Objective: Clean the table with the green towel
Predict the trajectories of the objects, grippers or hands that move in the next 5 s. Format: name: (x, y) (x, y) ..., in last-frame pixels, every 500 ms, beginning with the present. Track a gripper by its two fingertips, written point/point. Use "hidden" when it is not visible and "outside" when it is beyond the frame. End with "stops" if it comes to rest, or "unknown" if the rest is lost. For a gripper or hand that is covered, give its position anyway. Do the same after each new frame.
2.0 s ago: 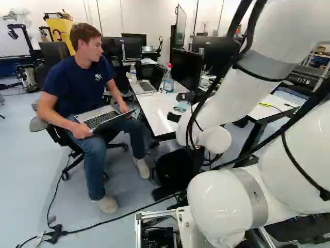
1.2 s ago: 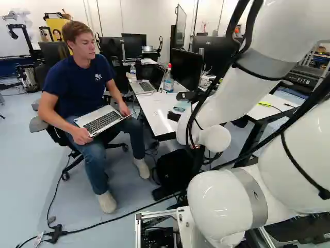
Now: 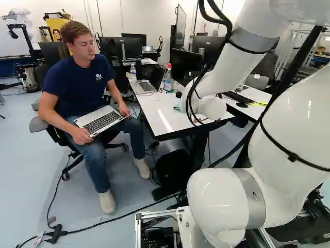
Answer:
robot's right gripper: (179, 93)/(200, 94) (182, 91)/(202, 92) (184, 89)/(204, 90) (185, 90)/(204, 91) (184, 91)/(203, 92) (183, 95)/(201, 96) (183, 99)/(200, 100) (182, 102)/(200, 103) (186, 103)/(195, 103) (190, 102)/(191, 103) (190, 98)/(192, 98)

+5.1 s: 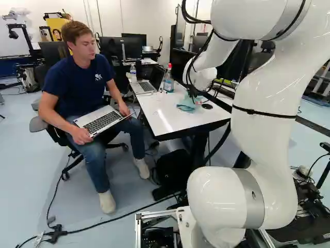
green towel: (188, 102) (184, 99) (178, 95) (171, 93) (166, 93) (163, 94) (160, 95) (159, 98) stops
robot's right gripper: (190, 97)/(192, 97) (184, 91)/(186, 91) (177, 87)/(179, 87) (170, 86)/(172, 86) (163, 86)/(165, 86) (158, 86)/(160, 86) (157, 90)/(159, 90) (157, 94)/(159, 94) (157, 96)/(159, 96) stops

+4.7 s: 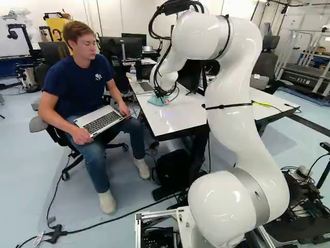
robot's right gripper: (158, 98)/(159, 98) (157, 98)/(158, 98) (152, 98)/(153, 97) (153, 100)/(155, 100) (159, 101)/(161, 101) (163, 100)/(164, 99) (158, 98)/(160, 98) (156, 100)/(158, 100) (161, 101)/(163, 101) (164, 101)/(165, 101) (164, 97)/(165, 97)

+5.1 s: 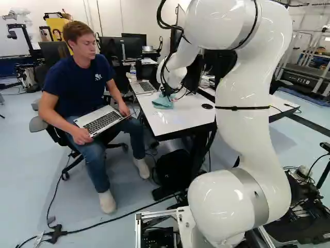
green towel: (163, 101) (164, 103) (165, 104) (166, 106) (167, 108) (168, 109) (166, 111) (163, 113) stops
robot's right gripper: (164, 96)/(165, 96) (164, 97)/(166, 97) (165, 99)/(167, 99) (168, 102)/(170, 101) (171, 104)/(173, 103) (171, 104)/(172, 104) (165, 105)/(167, 105) (159, 108)/(161, 107) stops

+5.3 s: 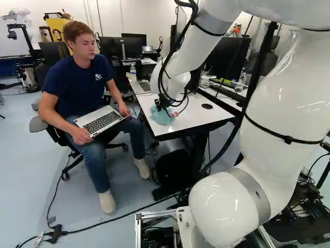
green towel: (162, 115) (162, 115) (162, 115) (161, 115) (158, 112) (155, 110) (154, 112) (156, 114) (160, 114) (162, 111) (160, 110)
robot's right gripper: (158, 111)/(160, 111) (158, 113)/(160, 113) (158, 113)/(160, 113) (158, 113)/(159, 113) (154, 110)/(155, 110) (149, 107)/(151, 107) (148, 110)/(149, 110) (152, 113)/(154, 112) (160, 111)/(162, 111) (162, 108)/(164, 108) (155, 106)/(157, 106)

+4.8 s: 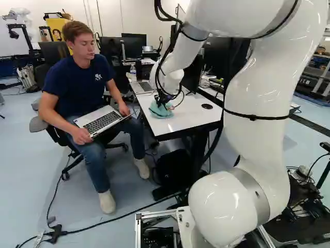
green towel: (161, 110) (158, 112) (155, 114) (160, 115) (164, 115) (166, 116) (166, 118) stops
robot's right gripper: (158, 107)/(160, 106) (152, 108)/(154, 108) (150, 112)/(152, 111) (157, 113)/(159, 112) (164, 108)/(166, 107) (164, 109)/(166, 108) (164, 111)/(166, 111) (166, 113)/(168, 113) stops

